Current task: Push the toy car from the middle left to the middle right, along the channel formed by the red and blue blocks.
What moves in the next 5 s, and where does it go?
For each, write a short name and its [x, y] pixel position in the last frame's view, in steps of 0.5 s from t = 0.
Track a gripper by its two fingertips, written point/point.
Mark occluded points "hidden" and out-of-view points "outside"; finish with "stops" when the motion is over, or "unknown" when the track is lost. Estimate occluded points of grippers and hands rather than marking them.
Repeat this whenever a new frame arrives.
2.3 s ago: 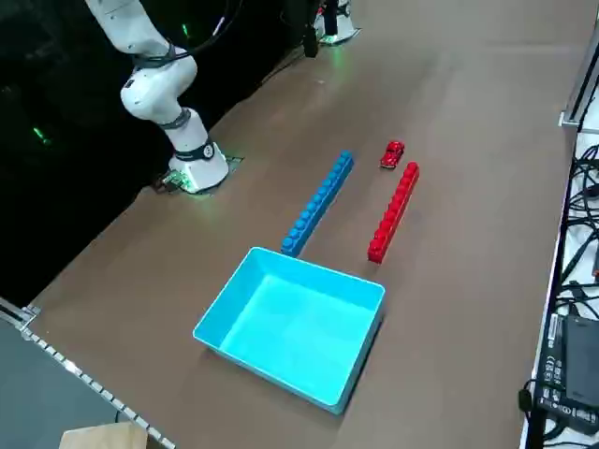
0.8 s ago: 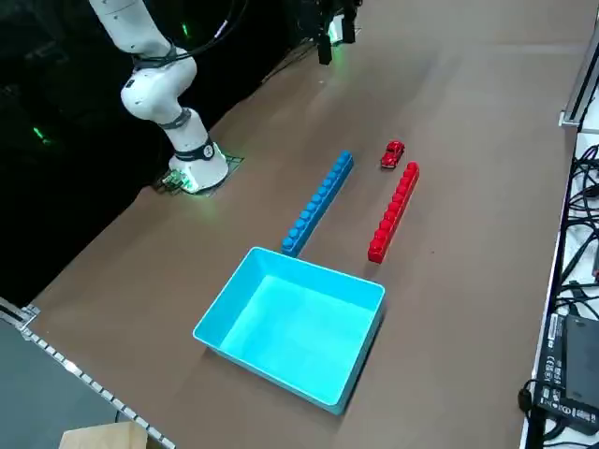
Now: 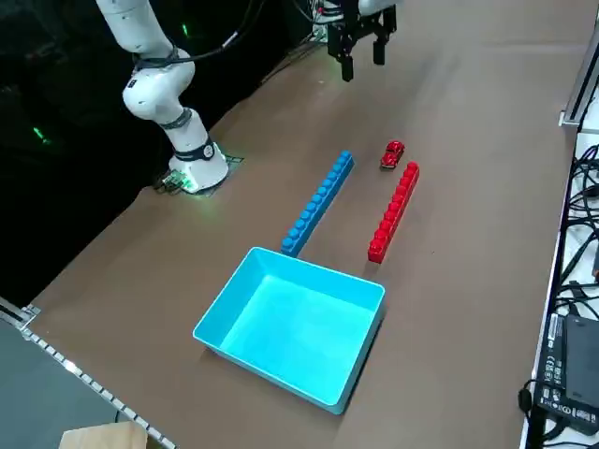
gripper: [346, 80]/[377, 64] [356, 103]/[388, 89] [362, 119]/[394, 109] [370, 132]/[404, 125] [376, 135]/[408, 131] [381, 135]/[410, 135] [382, 141]/[408, 143] [379, 146]/[403, 149] [381, 148]/[404, 151] [382, 150]/[403, 153] [386, 151]/[400, 153]

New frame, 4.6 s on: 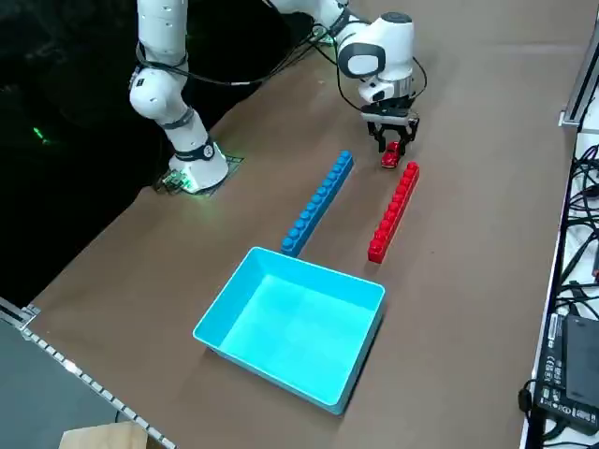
red toy car: [392, 154] [391, 154] [393, 152] [395, 149] [396, 146] [400, 140] [404, 135] [406, 130] [407, 129] [404, 135] [383, 180]
gripper: [382, 151]/[403, 153] [386, 151]/[400, 153] [387, 149]/[400, 151] [388, 146]/[401, 148] [391, 143]/[404, 145] [394, 137]/[407, 140] [397, 133]/[410, 134] [401, 127]/[414, 128] [402, 126]/[415, 127] [403, 124]/[416, 125] [401, 124]/[427, 126]

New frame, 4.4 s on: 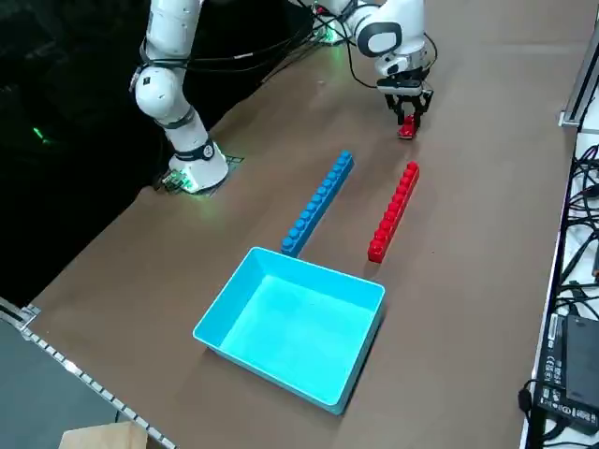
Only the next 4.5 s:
red toy car: [408, 127] [386, 173] [364, 218] [343, 264] stops
gripper: [403, 124]/[416, 125] [400, 126]/[422, 128] [406, 113]/[434, 116] [405, 100]/[435, 99] [401, 88]/[433, 83] [389, 80]/[419, 67] [377, 76]/[399, 57] [362, 83]/[379, 60] [336, 60]/[355, 37] [317, 51]/[336, 30]

